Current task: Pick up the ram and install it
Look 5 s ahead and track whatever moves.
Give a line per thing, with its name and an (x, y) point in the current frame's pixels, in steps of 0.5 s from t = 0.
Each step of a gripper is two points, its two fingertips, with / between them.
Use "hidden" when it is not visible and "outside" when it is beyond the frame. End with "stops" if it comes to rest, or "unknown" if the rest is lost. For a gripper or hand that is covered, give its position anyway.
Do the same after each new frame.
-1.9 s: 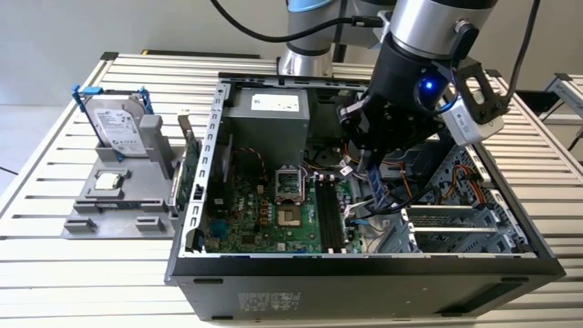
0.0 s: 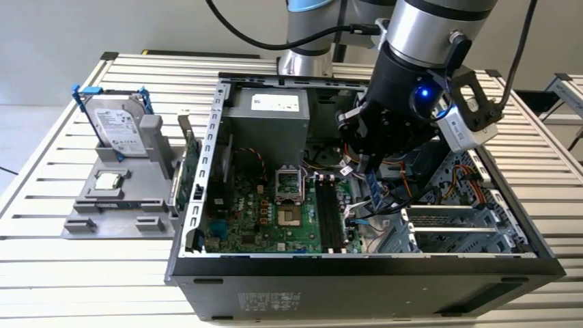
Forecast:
blue RAM stick: (373, 186) (373, 185) (372, 185) (371, 186) (370, 186) (369, 187) (368, 187) (368, 189) (366, 189) stops
gripper: (369, 169)/(369, 169) (369, 169)/(369, 169) (368, 169)/(368, 169) (368, 169)/(368, 169) (367, 170)/(367, 170) (367, 172)/(367, 172) (366, 173)/(366, 173) (365, 174)/(365, 174) (364, 175)/(364, 175) (363, 177)/(363, 177) (361, 179)/(361, 179)

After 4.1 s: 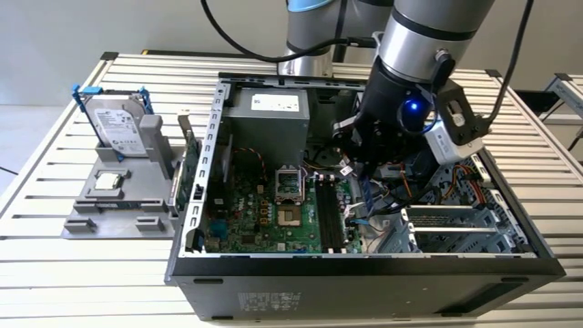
blue RAM stick: (366, 190) (364, 191) (362, 193) (361, 194) (360, 195) (360, 196) (359, 197) (358, 198) (357, 199) stops
gripper: (364, 176)/(364, 176) (362, 177)/(362, 177) (360, 179)/(360, 179) (359, 180)/(359, 180) (357, 183)/(357, 183) (357, 183)/(357, 183) (357, 184)/(357, 184) (356, 186)/(356, 186) (355, 188)/(355, 188) (353, 190)/(353, 190) (352, 192)/(352, 192)

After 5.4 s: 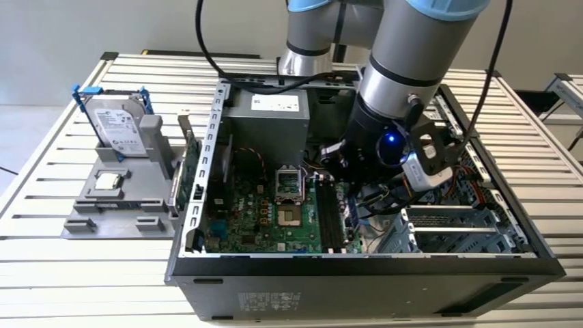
blue RAM stick: (353, 202) (351, 203) (351, 204) (351, 205) (350, 206) (349, 207) (348, 208) (346, 209) stops
gripper: (351, 194)/(351, 194) (350, 196)/(350, 196) (350, 196)/(350, 196) (350, 197)/(350, 197) (349, 198)/(349, 198) (348, 200)/(348, 200) (347, 201)/(347, 201) (346, 203)/(346, 203) stops

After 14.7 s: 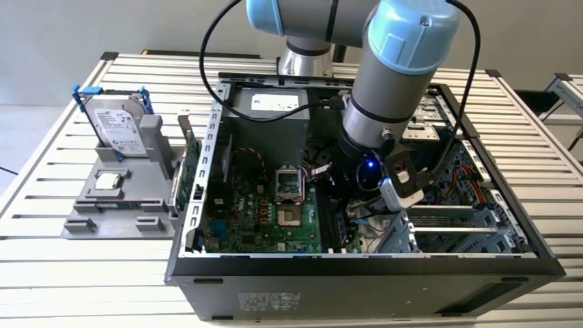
gripper: (340, 208)/(340, 208) (340, 209)/(340, 209) (339, 209)/(339, 209) (339, 209)/(339, 209) (339, 209)/(339, 209) (339, 209)/(339, 209) (365, 206)/(316, 204) (365, 206)/(316, 204) (367, 202)/(317, 200) (369, 197)/(319, 195) (370, 196)/(319, 194)

